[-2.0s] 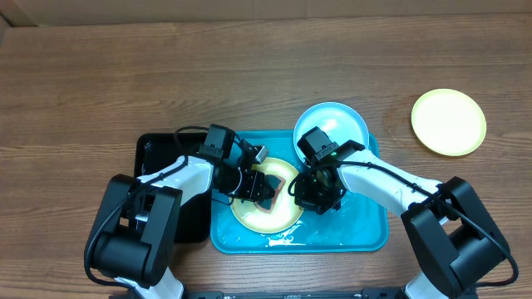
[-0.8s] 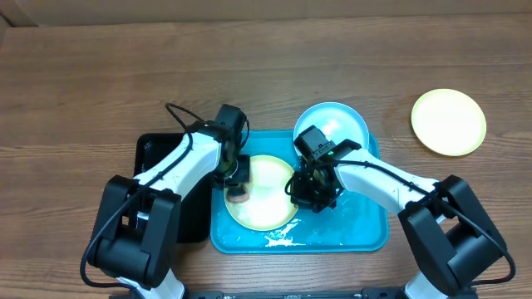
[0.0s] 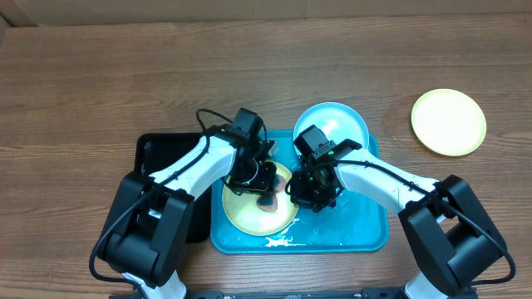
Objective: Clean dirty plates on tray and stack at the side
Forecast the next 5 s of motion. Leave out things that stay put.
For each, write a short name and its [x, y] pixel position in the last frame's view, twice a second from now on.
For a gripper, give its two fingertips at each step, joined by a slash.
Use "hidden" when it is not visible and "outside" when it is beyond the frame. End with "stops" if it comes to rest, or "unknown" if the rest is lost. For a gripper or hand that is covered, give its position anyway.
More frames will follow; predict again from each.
yellow plate: [260, 198] [258, 199] [259, 199] [259, 199] [259, 199] [260, 201] [261, 201] [261, 186] [280, 182] [276, 177] [292, 170]
green and pink sponge: [271, 196] [234, 195] [243, 198] [229, 184] [215, 170] [184, 182] [180, 188] stops
robot's left gripper: [269, 191]/[270, 191] [228, 188]/[228, 188] [249, 191]/[250, 191] [266, 194]/[266, 194] [219, 155]/[219, 154] [176, 174]/[176, 174] [159, 179]/[179, 170] [155, 180]/[193, 163] stops
robot's right gripper: [297, 207]/[298, 207] [296, 207]/[297, 207] [297, 208]/[297, 208] [297, 208]/[297, 208] [297, 208]/[297, 208] [298, 209]/[298, 209] [298, 210]/[298, 210] [302, 196]/[302, 196] [318, 179]/[318, 179] [314, 166]/[314, 166] [327, 158]/[327, 158]

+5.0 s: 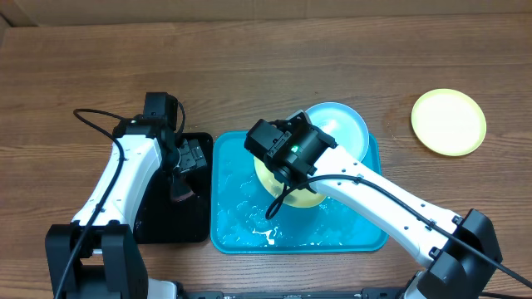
yellow plate: [292, 170] [295, 158] [298, 165] [289, 166] [297, 147] [379, 88] [463, 98] [455, 114] [449, 122] stops
robot's right gripper: [327, 158]/[327, 158] [335, 148]/[335, 148] [313, 155]/[313, 155] [305, 157]/[305, 157] [326, 151]/[326, 151] [413, 116]/[413, 116] [482, 133]/[482, 133] [470, 134]/[477, 148] [471, 121]/[478, 132] [383, 93]/[406, 99] [364, 106]/[383, 107]

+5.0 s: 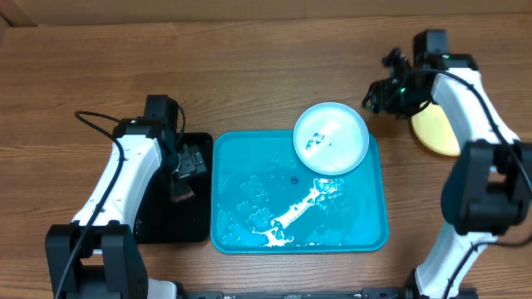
light blue plate: [331, 138] [331, 138] [328, 136] [320, 124] [313, 127] [306, 149] [299, 171] [295, 179] stops
robot's left gripper: [156, 185]/[195, 169] [156, 187]/[195, 171] [156, 189]/[195, 173] [155, 189]/[195, 173] [156, 188]/[195, 172] [156, 184]/[195, 168] [157, 173]/[188, 162] [164, 172]/[187, 164] [171, 175]/[188, 168] stops
robot's right gripper: [364, 106]/[383, 107] [345, 118]/[361, 116] [351, 120]/[357, 120] [355, 121]/[355, 121] [350, 120]/[350, 120] [337, 169]/[338, 169] [335, 176]/[335, 176] [332, 180]/[332, 180] stops

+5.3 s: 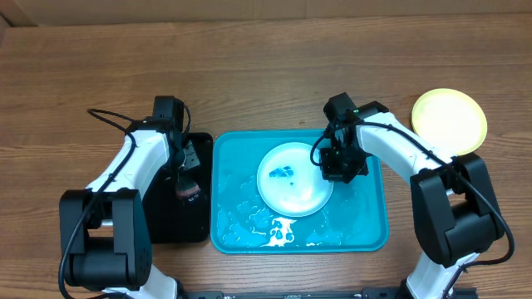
light blue plate: [295, 179] [294, 179] [293, 178] [278, 186] [281, 186] [283, 187] [277, 185] [267, 183] [270, 180] [273, 179] [274, 185]
green and pink sponge: [187, 186] [186, 170] [227, 156] [271, 181] [279, 184] [287, 188] [283, 189] [243, 187] [249, 179] [253, 174] [252, 178]
robot's left gripper: [179, 169]/[180, 169] [177, 154]/[177, 154] [222, 147]/[222, 147] [272, 168]/[272, 168] [279, 176]/[280, 176] [295, 184]/[295, 184] [287, 183]/[287, 183] [235, 174]/[235, 174] [240, 173]/[240, 173] [269, 158]/[269, 158] [285, 170]/[285, 170]
robot's right gripper: [332, 181]/[332, 181] [331, 180]/[331, 180] [329, 178]/[329, 178] [315, 184]/[315, 184] [318, 184]/[318, 184] [319, 184]/[319, 184] [314, 182]/[315, 182] [307, 184]/[307, 184] [307, 186]/[308, 186] [312, 186]/[312, 186] [314, 186]/[314, 186]

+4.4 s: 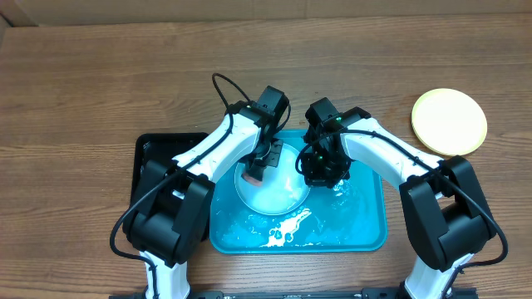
light blue plate: [273, 178] [274, 184] [276, 190] [274, 191] [276, 191] [273, 184] [269, 178] [269, 170] stops
green and pink sponge: [254, 173] [252, 177] [251, 182] [250, 190] [253, 196] [249, 193] [250, 191] [259, 184] [238, 166] [213, 172] [189, 185]
robot's left gripper: [264, 159]/[264, 160] [284, 166]/[284, 167] [269, 173]/[269, 173] [244, 173]/[244, 173] [260, 190]/[261, 190] [245, 180]/[245, 181] [251, 180]/[251, 180] [266, 175]/[266, 175] [243, 148]/[243, 148] [193, 152]/[194, 152] [182, 177]/[182, 177]
robot's right gripper: [312, 186]/[312, 186] [313, 186]/[313, 186] [315, 187]/[315, 187] [312, 186]/[312, 186] [317, 184]/[318, 184] [312, 178]/[312, 178] [307, 174]/[307, 174] [308, 174]/[308, 174] [308, 174]/[309, 174] stops

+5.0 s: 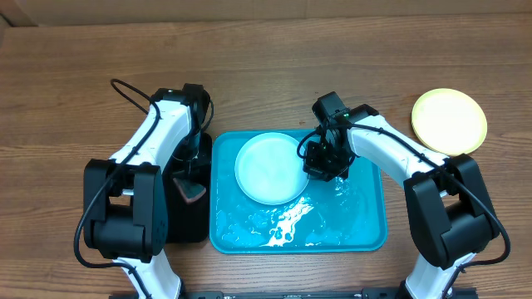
light blue plate: [272, 169] [272, 169] [273, 170] [274, 170] [272, 166] [291, 162] [329, 156] [334, 145] [339, 141] [337, 140] [331, 139]
robot's left gripper: [182, 177]/[182, 177] [161, 183]/[198, 170] [163, 163]/[203, 150] [163, 160]/[204, 147] [166, 160]/[206, 148] [170, 159]/[211, 147] stops
robot's right gripper: [310, 178]/[310, 178] [310, 178]/[310, 178] [311, 175]/[315, 176] [302, 166]/[311, 168] [308, 167]/[308, 167] [329, 167]/[329, 167] [371, 154]/[371, 154] [374, 134]/[375, 134] [365, 129]/[365, 129] [361, 124]/[361, 124] [331, 138]/[331, 138]

